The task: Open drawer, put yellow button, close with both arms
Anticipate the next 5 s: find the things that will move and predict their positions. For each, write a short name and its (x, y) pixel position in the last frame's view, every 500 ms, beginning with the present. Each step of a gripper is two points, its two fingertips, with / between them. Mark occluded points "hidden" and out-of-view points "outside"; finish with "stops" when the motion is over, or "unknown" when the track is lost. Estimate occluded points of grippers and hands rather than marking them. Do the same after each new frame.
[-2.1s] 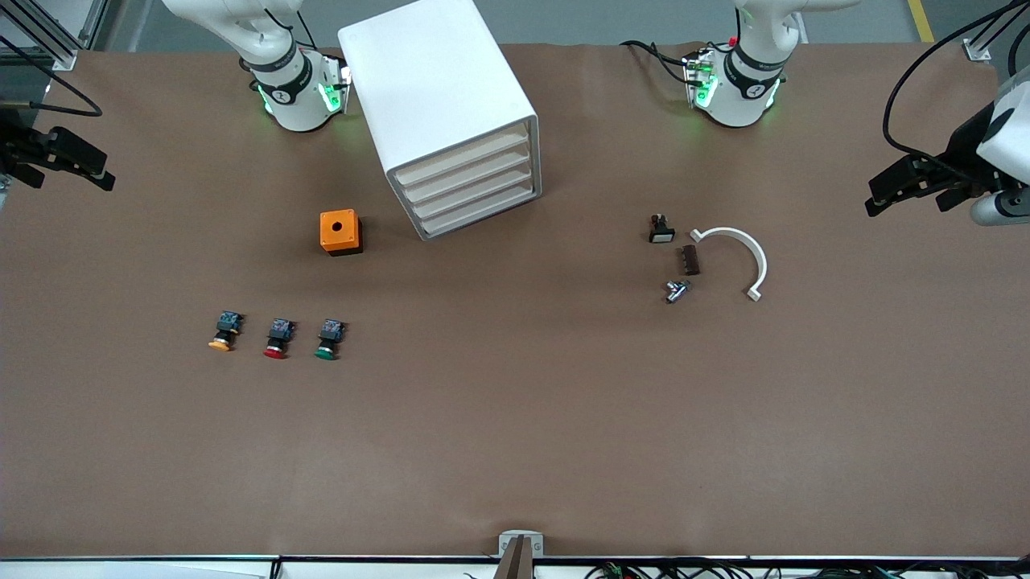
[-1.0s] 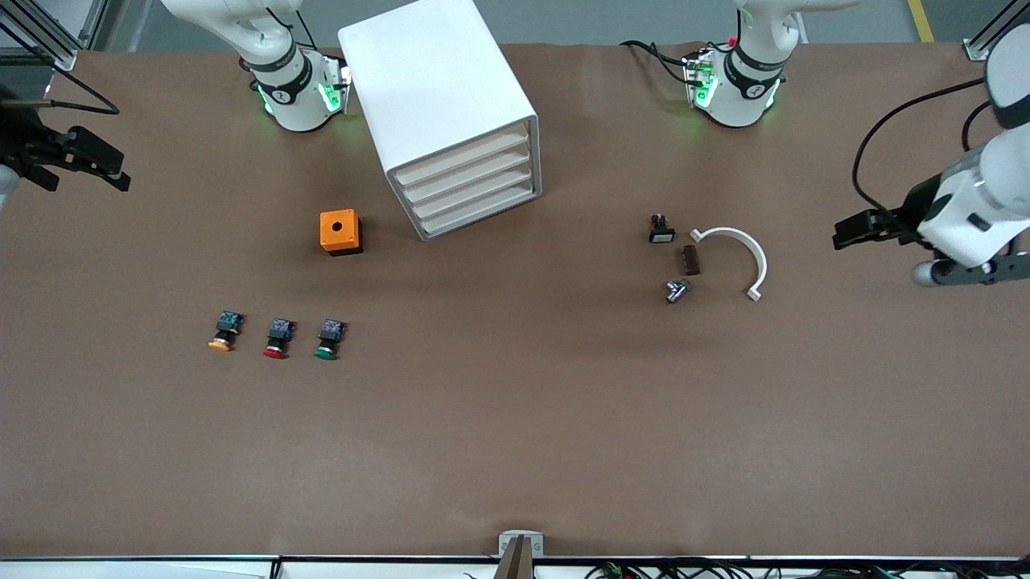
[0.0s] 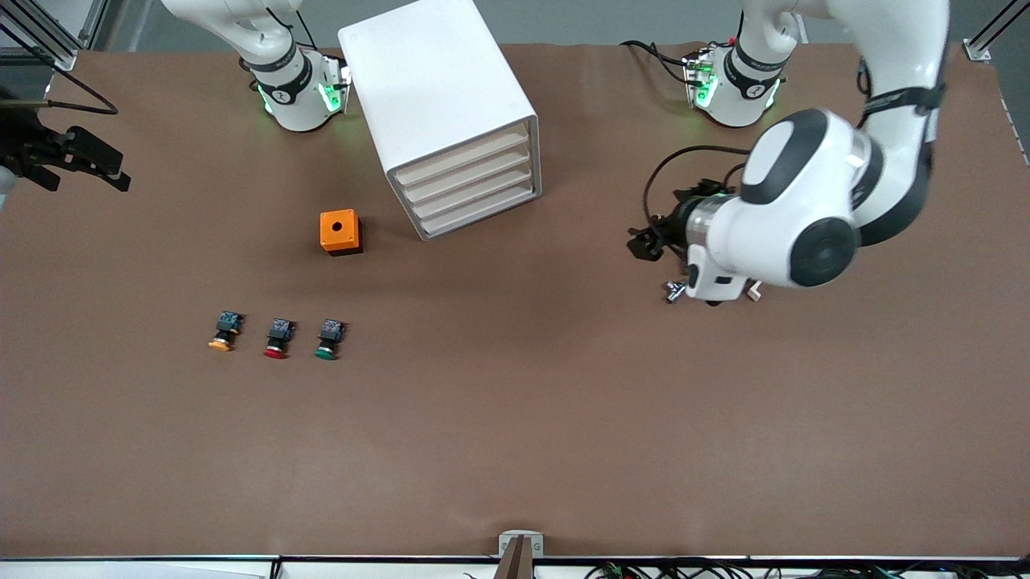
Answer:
white drawer: (438, 100) (438, 100) (438, 100) (438, 100) (438, 100) (438, 100) (438, 100) (452, 130) (460, 147) (467, 163) (473, 177)
robot's left gripper: (632, 232)/(673, 196) (565, 233)/(581, 188) (527, 200)/(533, 163) (515, 177)/(517, 153) (504, 149)/(505, 128) (498, 130)/(498, 120) (500, 130)/(500, 126) (512, 149)/(512, 146) (533, 184)/(533, 179) (543, 199)/(543, 194) (543, 223)/(552, 193)
robot's right gripper: (59, 185)/(125, 185) (60, 185)/(125, 185) (60, 185)/(125, 185) (55, 191)/(120, 192) (69, 249)/(133, 253) (104, 299)/(160, 304) (151, 325)/(196, 332) (182, 327)/(224, 333) (202, 327)/(242, 332) (217, 326)/(239, 329) (216, 318)/(233, 320)

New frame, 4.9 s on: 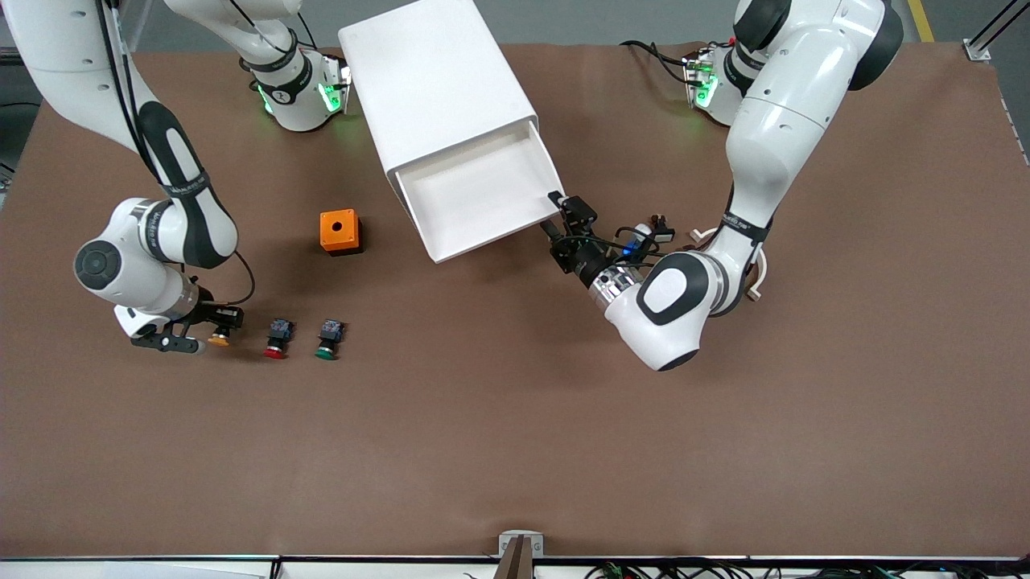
yellow push button: (224, 328) (272, 275) (327, 226) (421, 199) (475, 193) (490, 194) (490, 196) (491, 193) (489, 193) (481, 182) (469, 159)
white drawer: (473, 177) (473, 177) (473, 177) (473, 177) (473, 177) (473, 177) (473, 177) (473, 177) (473, 177) (468, 165) (456, 140)
robot's left gripper: (544, 219)/(551, 193) (541, 246)/(567, 205) (557, 288)/(590, 251) (548, 318)/(589, 290) (559, 334)/(602, 307) (535, 313)/(576, 287) (515, 295)/(558, 271) (501, 280)/(544, 258) (487, 260)/(531, 241) (474, 242)/(518, 225) (455, 215)/(499, 200)
robot's right gripper: (218, 320)/(235, 322) (223, 275)/(240, 281) (341, 208)/(357, 220) (432, 182)/(446, 196) (483, 183)/(495, 197) (492, 184)/(505, 200) (476, 174)/(512, 203) (392, 188)/(440, 213) (252, 212)/(308, 225) (153, 231)/(210, 234) (84, 231)/(147, 227)

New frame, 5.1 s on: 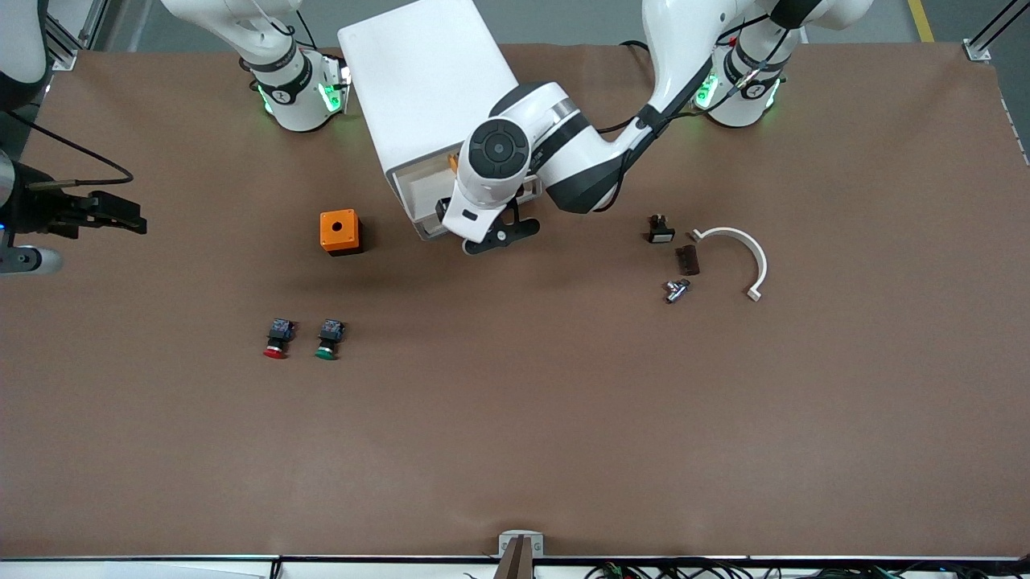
white drawer: (454, 137) (441, 106) stops
robot's left gripper: (454, 213)/(498, 198) (441, 188)/(485, 175) (437, 179)/(480, 166) (437, 179)/(480, 165) (438, 182)/(481, 168) (473, 235)/(516, 213) (547, 280)/(585, 248) (587, 305)/(621, 268) (622, 310)/(658, 274) (733, 231)/(787, 215) (812, 187)/(871, 183)
robot's right gripper: (79, 231)/(142, 227) (45, 223)/(112, 221) (41, 215)/(108, 213) (42, 209)/(109, 207) (30, 171)/(98, 171) (39, 168)/(106, 168) (38, 171)/(103, 171) (35, 167)/(100, 167) stops

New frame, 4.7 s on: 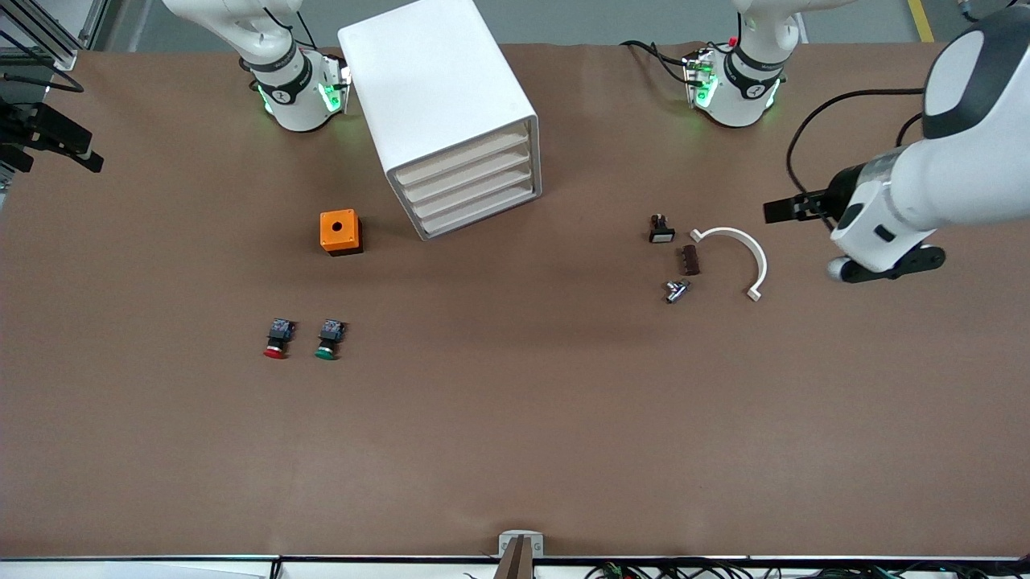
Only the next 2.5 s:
robot's left gripper: (767, 213)/(824, 203) (828, 177)/(886, 175) (828, 172)/(883, 171) (840, 179)/(897, 177) (872, 169)/(936, 168) (858, 169)/(922, 169)

